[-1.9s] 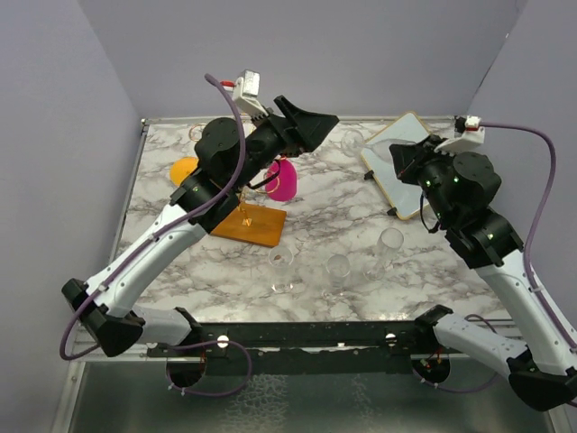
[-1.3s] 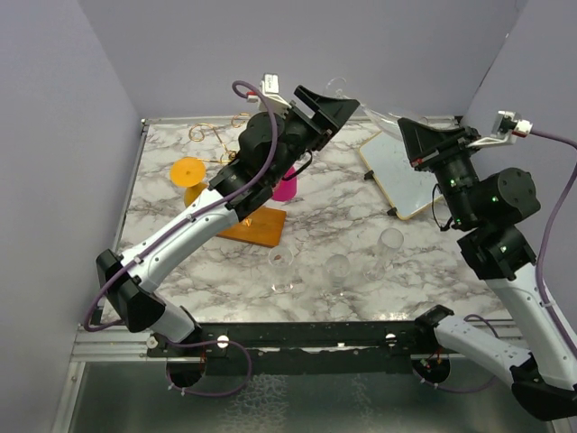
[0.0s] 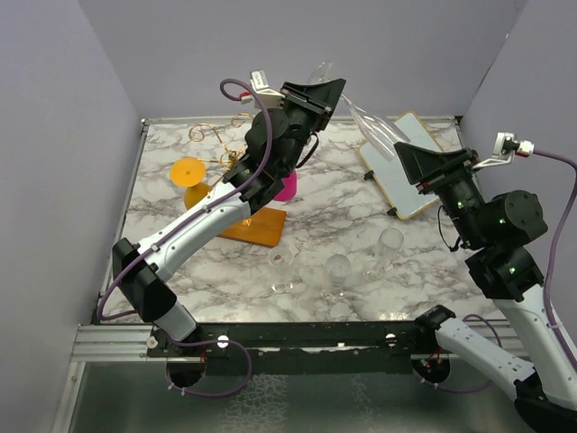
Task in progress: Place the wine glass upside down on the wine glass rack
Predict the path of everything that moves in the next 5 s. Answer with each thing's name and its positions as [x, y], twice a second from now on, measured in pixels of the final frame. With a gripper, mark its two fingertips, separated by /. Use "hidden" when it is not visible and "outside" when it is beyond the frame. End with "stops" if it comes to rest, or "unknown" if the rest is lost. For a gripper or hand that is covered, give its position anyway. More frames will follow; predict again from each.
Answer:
clear champagne flute: [364, 117] [348, 122] [344, 132] [350, 146] [350, 146] [349, 150] [349, 154] [360, 149] [362, 149] [361, 148] [358, 146]
robot's left gripper: [341, 83]/[342, 81] [336, 83]/[336, 83] [354, 100]/[355, 100] [364, 118]/[365, 118] [364, 117]/[365, 118] [364, 121]/[364, 122] [363, 125]/[365, 128] [349, 116]/[361, 129] [351, 114]/[360, 108] [354, 119]/[358, 116] [354, 118]/[354, 118]
robot's right gripper: [399, 142]/[404, 143] [394, 158]/[407, 161] [361, 161]/[379, 154] [347, 167]/[360, 157] [343, 154]/[356, 144] [338, 146]/[349, 137] [343, 140]/[346, 138] [352, 138]/[356, 136] [354, 142]/[358, 138] [351, 144]/[355, 140] [347, 145]/[354, 139]

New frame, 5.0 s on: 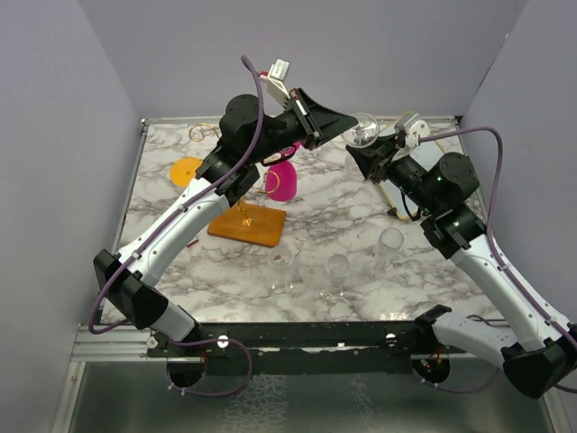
clear champagne flute: [358, 146] [339, 94] [275, 78] [248, 98] [228, 119] [227, 126] [236, 126] [244, 125] [240, 125] [234, 128] [234, 137]
robot's left gripper: [354, 118]/[354, 118] [339, 68]/[339, 67] [271, 52]/[271, 51] [226, 71]/[226, 71] [220, 99]/[221, 99] [227, 112]/[227, 112] [239, 113]/[239, 113] [244, 104]/[244, 104] [240, 97]/[240, 97] [233, 107]/[233, 106] [226, 114]/[228, 112]
robot's right gripper: [347, 145]/[355, 138] [358, 156]/[375, 142] [360, 164]/[376, 151] [358, 167]/[374, 155] [356, 170]/[371, 157] [351, 171]/[365, 159] [350, 171]/[364, 159] [353, 171]/[366, 159] stops

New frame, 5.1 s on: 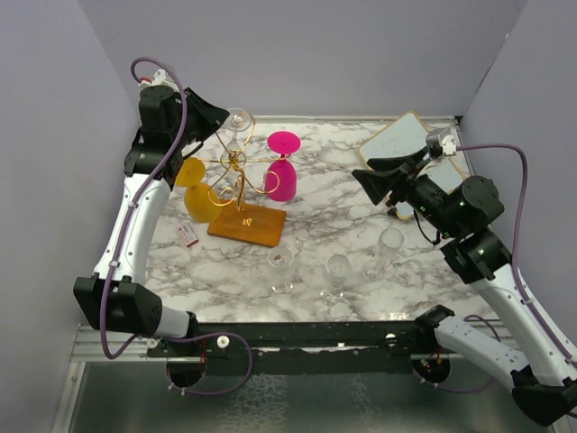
clear champagne flute: [384, 253] [384, 253] [384, 253] [384, 253] [384, 253] [375, 215] [366, 176] [377, 128] [374, 119] [371, 120] [366, 120]
robot's left gripper: [225, 114]/[228, 112] [211, 113]/[223, 104] [204, 98]/[221, 90] [214, 104]/[234, 110] [213, 103]/[233, 110] [215, 101]/[235, 108] [246, 99]/[259, 100] [317, 129]/[330, 120] [331, 115]/[344, 101] [339, 99]/[342, 94] [339, 93]/[340, 90]
robot's right gripper: [356, 169]/[370, 159] [374, 168]/[390, 169] [397, 197]/[414, 203] [380, 226]/[393, 228] [382, 243]/[389, 243] [383, 238]/[386, 238] [376, 181]/[379, 181] [392, 144]/[395, 144] [393, 137]/[395, 137] [391, 141]/[393, 141] [388, 147]/[390, 146]

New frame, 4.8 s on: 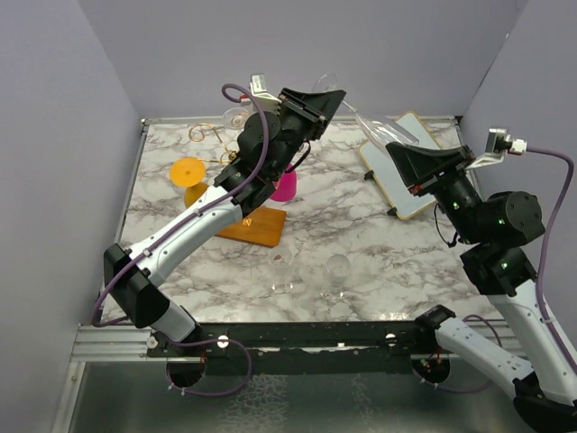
clear champagne flute: [370, 119] [360, 121] [342, 125] [336, 133] [340, 151] [340, 158] [338, 164] [330, 179] [305, 191] [287, 194] [279, 191]
robot's left gripper: [339, 94]/[340, 91] [337, 88]/[338, 85] [327, 83]/[329, 82] [340, 94]/[342, 95] [355, 122]/[357, 124] [355, 128]/[357, 130] [340, 127]/[352, 143] [285, 91]/[308, 104] [254, 82]/[280, 89] [246, 72]/[274, 79] [252, 73]/[280, 79]
robot's right gripper: [390, 143]/[391, 143] [384, 157]/[390, 155] [385, 177]/[398, 174] [365, 154]/[379, 146] [343, 152]/[351, 145] [334, 148]/[339, 143] [333, 154]/[334, 152] [325, 171]/[327, 169] [290, 190]/[291, 187] [278, 191]/[279, 187] [268, 187]/[270, 183]

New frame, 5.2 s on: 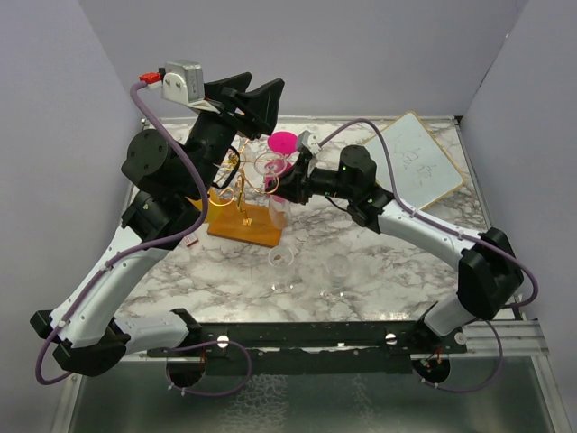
robot's left gripper: [253, 73]/[281, 79] [253, 73]/[282, 79] [254, 73]/[283, 79] [254, 73]/[283, 79] [253, 73]/[281, 78] [252, 73]/[281, 78] [248, 76]/[277, 82] [251, 93]/[278, 99] [251, 95]/[279, 100] [249, 94]/[277, 100] [236, 95]/[265, 101]
robot's right gripper: [266, 189]/[267, 185] [259, 191]/[260, 188] [264, 201]/[265, 197] [267, 200]/[268, 196] [269, 194]/[270, 190] [271, 200]/[276, 187] [289, 210]/[299, 189] [330, 229]/[348, 220] [349, 258]/[364, 249] [345, 263]/[355, 257] [343, 263]/[348, 261]

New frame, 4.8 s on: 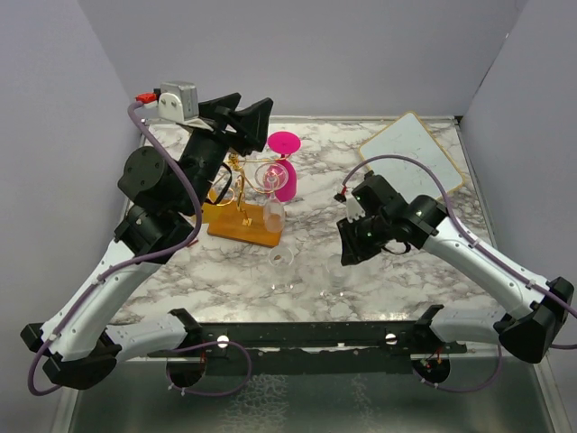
clear wine glass: [336, 275] [334, 274] [334, 263] [343, 201] [357, 137] [353, 107] [353, 109] [344, 114] [336, 114] [316, 118] [316, 134]
robot's left gripper: [242, 94]/[270, 99] [232, 96]/[261, 102] [232, 96]/[261, 102] [267, 99]/[297, 107] [316, 111]/[340, 110] [325, 110]/[338, 96] [321, 97]/[329, 84] [317, 80]/[319, 75] [315, 73]/[317, 71] [306, 71]/[309, 71] [322, 93]/[326, 95]
robot's right gripper: [343, 263]/[350, 259] [343, 260]/[346, 259] [352, 249]/[354, 248] [367, 197]/[370, 197] [386, 145]/[388, 145] [383, 123]/[386, 123] [386, 125]/[388, 125] [375, 133]/[377, 132] [366, 141]/[370, 139] [355, 183]/[370, 174] [352, 172]/[367, 158]

